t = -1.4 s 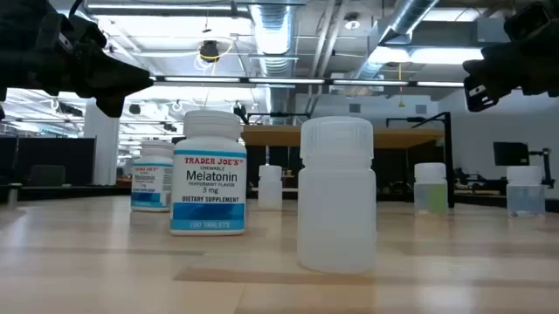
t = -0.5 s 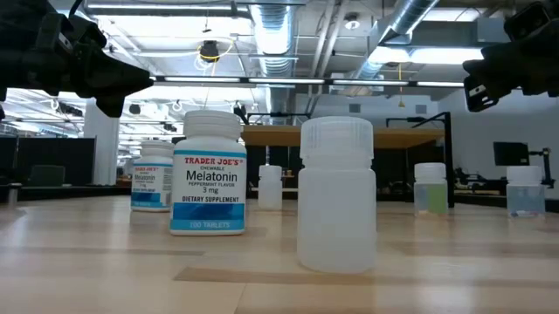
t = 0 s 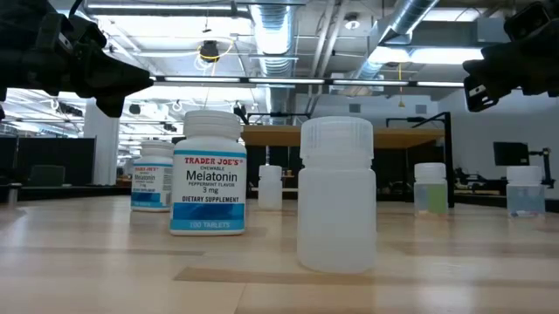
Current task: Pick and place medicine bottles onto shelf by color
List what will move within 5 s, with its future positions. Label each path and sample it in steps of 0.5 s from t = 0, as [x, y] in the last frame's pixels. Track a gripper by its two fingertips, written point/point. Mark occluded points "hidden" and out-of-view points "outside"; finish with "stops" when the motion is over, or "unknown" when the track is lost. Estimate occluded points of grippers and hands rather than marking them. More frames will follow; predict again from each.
robot's left gripper: [152, 83]/[149, 78] [152, 83]/[149, 78] [152, 82]/[149, 77] [156, 93]/[155, 93] stops
robot's right gripper: [484, 56]/[464, 69] [484, 56]/[464, 69] [484, 56]/[464, 69] [480, 55]/[461, 66] [476, 11]/[458, 23] [439, 22]/[434, 32] [479, 50]/[476, 60] [497, 56]/[490, 70] [514, 82]/[519, 98] [508, 117]/[515, 130] [521, 160]/[532, 160]

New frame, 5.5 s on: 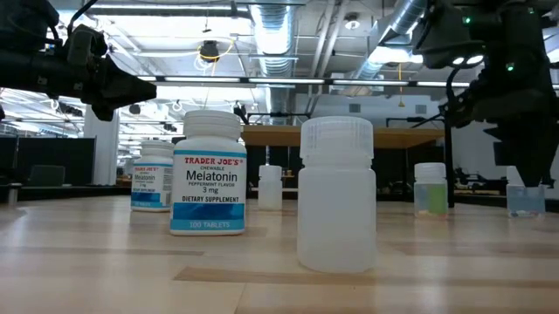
translucent bottle with blue label: [525, 191] [525, 191] [503, 166] [461, 122] [386, 76] [381, 117] [381, 121] stops
robot's right gripper: [534, 188]/[543, 183] [523, 190]/[534, 185] [524, 188]/[529, 186] [460, 107]/[459, 112] [384, 73]/[389, 77] [380, 113]/[385, 115] [381, 118]/[386, 120] [377, 117]/[385, 120] [373, 116]/[381, 119] [365, 88]/[373, 92] [379, 36]/[383, 45]

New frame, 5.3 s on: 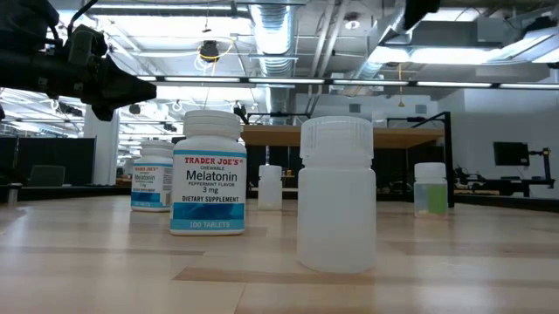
robot's right gripper: [407, 18]/[408, 31] [448, 42]/[442, 56] [454, 77]/[441, 89] [453, 131]/[436, 136] [455, 84]/[438, 92] [434, 51]/[426, 57] [406, 76]/[406, 79] [406, 78]/[406, 81] [403, 84]/[405, 88] [406, 85]/[406, 92] [405, 84]/[408, 93]

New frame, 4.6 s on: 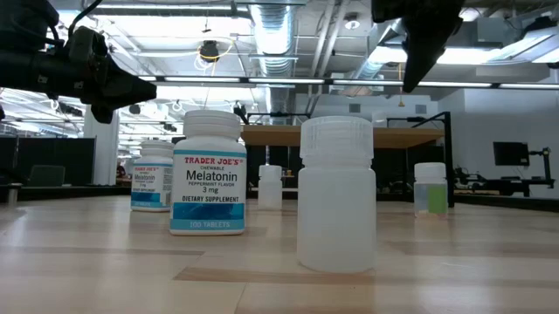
translucent bottle with green label: [431, 190] [431, 190] [431, 190] [428, 193] [429, 201] [440, 206] [445, 207] [430, 207] [410, 205] [390, 204] [396, 205]
robot's right gripper: [405, 85]/[406, 93] [414, 93]/[415, 104] [445, 137]/[432, 144] [430, 161]/[422, 166] [425, 165]/[419, 169] [460, 171]/[437, 176] [488, 231]/[450, 220] [454, 199]/[424, 191] [427, 194]/[401, 188] [409, 184]/[388, 184] [429, 193]/[408, 191]

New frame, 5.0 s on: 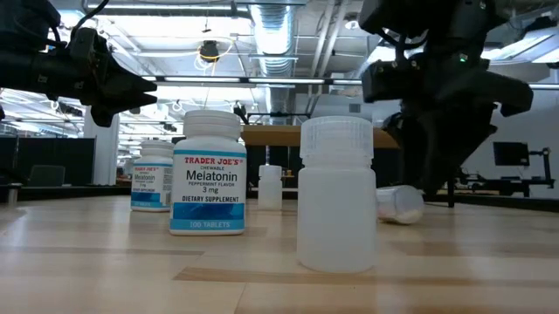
robot's right gripper: [429, 193]/[408, 191] [424, 172]/[408, 176] [543, 95]/[499, 129] outside outside outside outside outside outside outside outside

